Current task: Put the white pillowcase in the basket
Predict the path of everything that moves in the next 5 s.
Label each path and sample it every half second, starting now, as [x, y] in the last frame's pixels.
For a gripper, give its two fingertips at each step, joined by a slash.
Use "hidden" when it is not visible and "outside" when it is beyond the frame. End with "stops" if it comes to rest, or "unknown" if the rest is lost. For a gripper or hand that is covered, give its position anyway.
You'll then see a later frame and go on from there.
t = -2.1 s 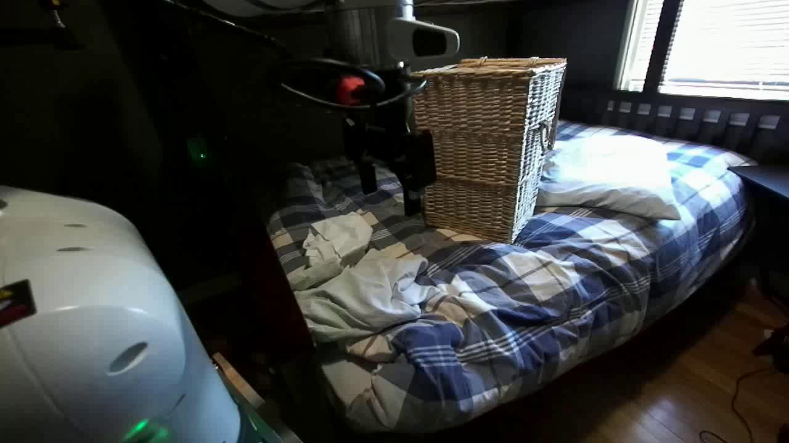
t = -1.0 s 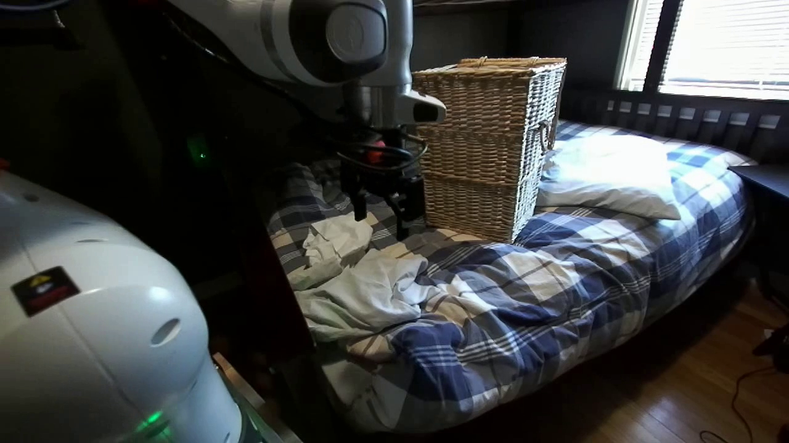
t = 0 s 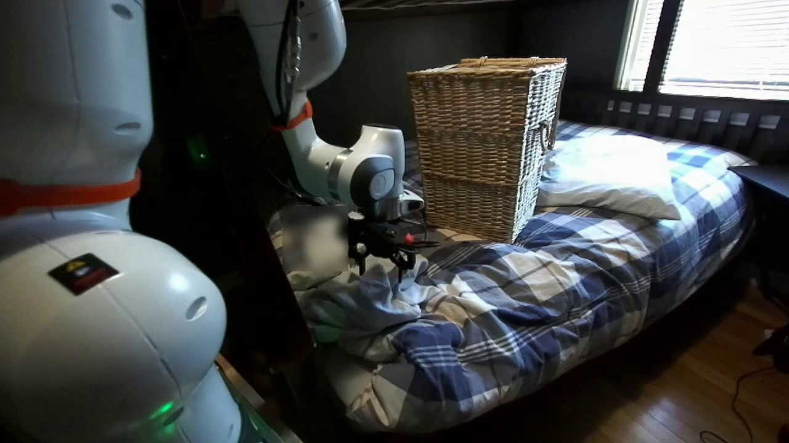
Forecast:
white pillowcase: [365, 295] [365, 298] [365, 300] [363, 266] [376, 241] [390, 218] [424, 149] [458, 81] [473, 82] [488, 83] [494, 90]
gripper: [399, 279]/[364, 273] [396, 300]/[379, 298] [381, 289]/[378, 288] [395, 219]/[392, 218] [389, 152]/[387, 152] [390, 154]/[388, 154] [414, 63]/[411, 63] outside outside outside outside

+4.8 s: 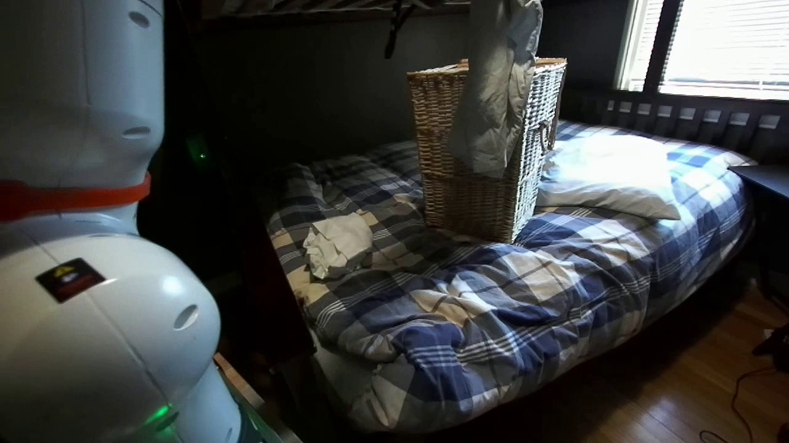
white pillowcase: [497, 84] [491, 99] [486, 113] [486, 121] stops
gripper: outside [497, 5]/[495, 6] [504, 33]/[502, 35] [500, 33]/[489, 40] [500, 6]/[472, 26] [491, 38]/[457, 53] [479, 83]/[442, 88] [479, 95]/[441, 99] [477, 109]/[442, 113] [483, 138]/[451, 141] [482, 140]/[451, 144]

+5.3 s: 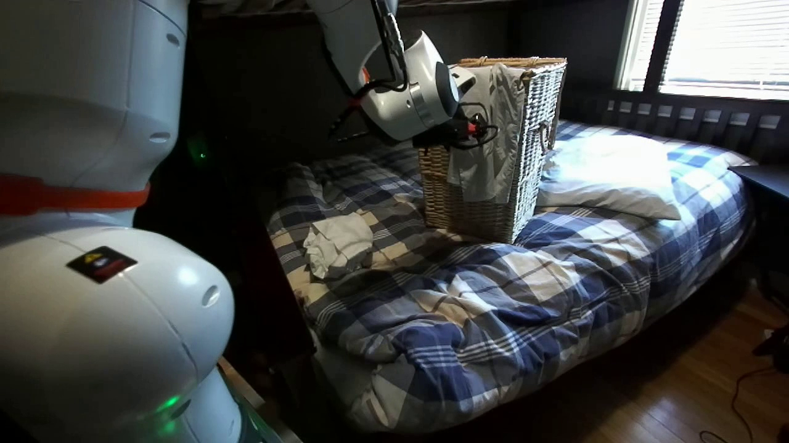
white pillowcase: [486, 126] [486, 126] [486, 126] [485, 126] [483, 128] [481, 130] [481, 129] [484, 125] [485, 124] [488, 109] [495, 80]
gripper: [481, 144]/[450, 149] [484, 150]/[454, 156] [487, 156]/[464, 159] [484, 163]/[478, 164] [476, 166]/[476, 166] [455, 149]/[455, 149] [451, 102]/[450, 102] [464, 76]/[463, 76] [464, 76]/[463, 76] [469, 51]/[468, 52] outside

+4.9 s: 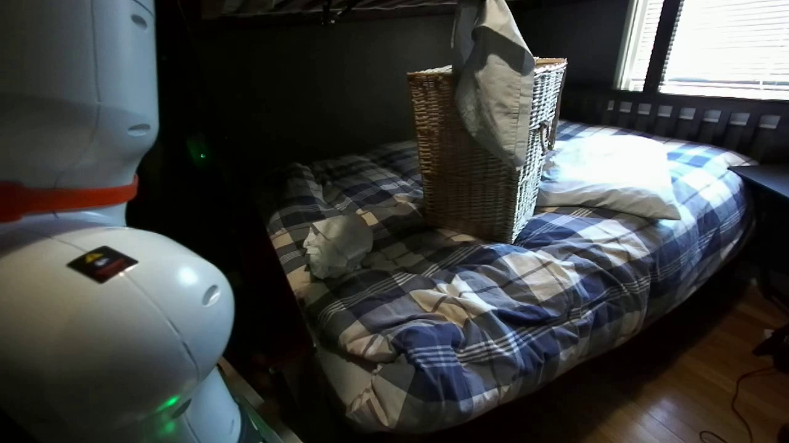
white pillowcase: [496, 81] [492, 73] [488, 65] [488, 70] [485, 73] [482, 80] [481, 95] stops
gripper: outside outside outside outside outside outside/[484, 8] [515, 10]/[490, 39] [482, 41]/[454, 60] [471, 52]/[440, 63] [472, 67]/[440, 80] [488, 78]/[456, 90]

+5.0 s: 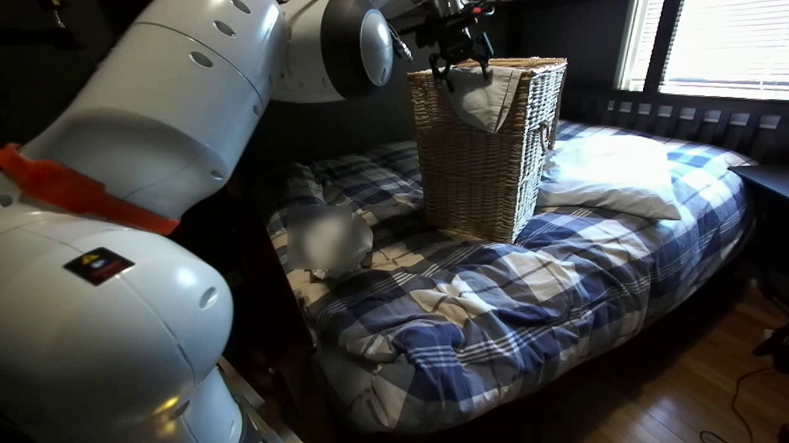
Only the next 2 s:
white pillowcase: [481, 95] [488, 96] [487, 95] [478, 86] [477, 63]
gripper: [488, 78]/[456, 90] [493, 105]/[470, 113] [480, 109]/[474, 111] [464, 87]/[463, 88] [460, 15]/[460, 15]

